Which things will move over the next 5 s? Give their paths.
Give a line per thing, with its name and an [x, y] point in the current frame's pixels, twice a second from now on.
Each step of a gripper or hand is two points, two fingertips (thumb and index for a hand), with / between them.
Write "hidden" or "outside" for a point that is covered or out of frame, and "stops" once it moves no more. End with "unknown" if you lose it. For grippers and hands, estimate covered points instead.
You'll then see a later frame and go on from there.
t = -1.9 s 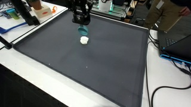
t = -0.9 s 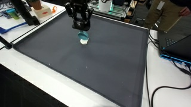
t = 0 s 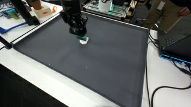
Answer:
teal scoop with black grip block: [80, 34] [80, 27] [99, 8] hidden hidden hidden hidden hidden hidden hidden hidden
human hand: [181, 10]/[177, 14] [181, 13]/[176, 16] [180, 19]/[177, 21] [139, 10]/[137, 15] [106, 3]/[106, 10] [136, 5]/[136, 10] [176, 3]/[174, 6] outside outside outside outside
gripper: [73, 30]/[80, 32] [73, 20]/[80, 23] [93, 1]/[100, 0] outside outside outside outside [88, 7]/[102, 9] [88, 13]/[101, 15] [87, 23]/[99, 25] [85, 26]/[96, 29]

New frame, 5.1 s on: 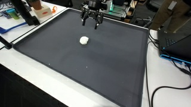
gripper: [84, 26]/[96, 29] [84, 29]/[95, 32] [82, 31]/[94, 33] [82, 31]/[93, 34] [81, 31]/[93, 34] [81, 30]/[93, 33] [77, 28]/[89, 31] [76, 28]/[89, 31] [76, 28]/[89, 31] [75, 26]/[88, 30] [74, 23]/[88, 27]

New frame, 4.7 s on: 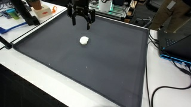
gripper: [75, 25]/[88, 29] [74, 22]/[88, 26] [73, 21]/[87, 25] [68, 21]/[83, 26] [64, 21]/[79, 27] [62, 23]/[77, 29] [60, 23]/[76, 30] [56, 22]/[72, 29] [54, 21]/[70, 28] [58, 18]/[73, 25] [61, 16]/[76, 21]

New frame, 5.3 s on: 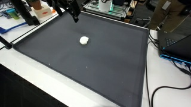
teal scoop with black grip block: [185, 11] [185, 11] [185, 11] [186, 11] [186, 11] [186, 12] [184, 11] [176, 9] [180, 12] hidden hidden
human hand: outside outside outside outside outside outside outside [179, 11]/[177, 14] [183, 12]/[180, 16] outside outside
gripper: [61, 15]/[76, 21] [59, 15]/[73, 20] [61, 25]/[73, 30] [64, 29]/[75, 35] [66, 31]/[77, 37] [70, 34]/[81, 41] [67, 32]/[79, 39] [56, 22]/[69, 26] [66, 18]/[76, 22] [66, 17]/[76, 22] [62, 25]/[73, 30]

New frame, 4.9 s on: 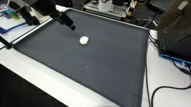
teal scoop with black grip block: hidden hidden hidden hidden hidden [184, 22] [168, 10] [147, 4] [123, 2] [111, 1] [111, 1]
human hand: outside outside outside outside outside [186, 25]/[187, 29] [168, 15]/[167, 19] [147, 9]/[146, 13] [123, 6]/[123, 10] [113, 4]/[113, 8] [112, 4]/[112, 9]
gripper: [63, 24]/[74, 29] [64, 19]/[74, 23] [74, 10]/[83, 13] [76, 9]/[85, 11] [77, 9]/[86, 12] [89, 5]/[98, 7] [88, 6]/[97, 8] [95, 7]/[104, 7] [104, 2]/outside outside outside

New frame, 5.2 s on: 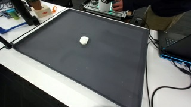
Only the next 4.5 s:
teal scoop with black grip block: [111, 1] [111, 1] [114, 2] [113, 4] [109, 5] [102, 5] [96, 6] [89, 6] [83, 7] [81, 18]
human hand: [112, 5]/[113, 9] [112, 4]/[113, 8] [135, 7]/[134, 11] [171, 10]/[169, 13] [179, 10]/[177, 14] outside outside outside [185, 13]/[182, 15] [186, 15]/[183, 18]
gripper: outside outside outside outside outside outside outside outside outside [77, 15]/[83, 11]

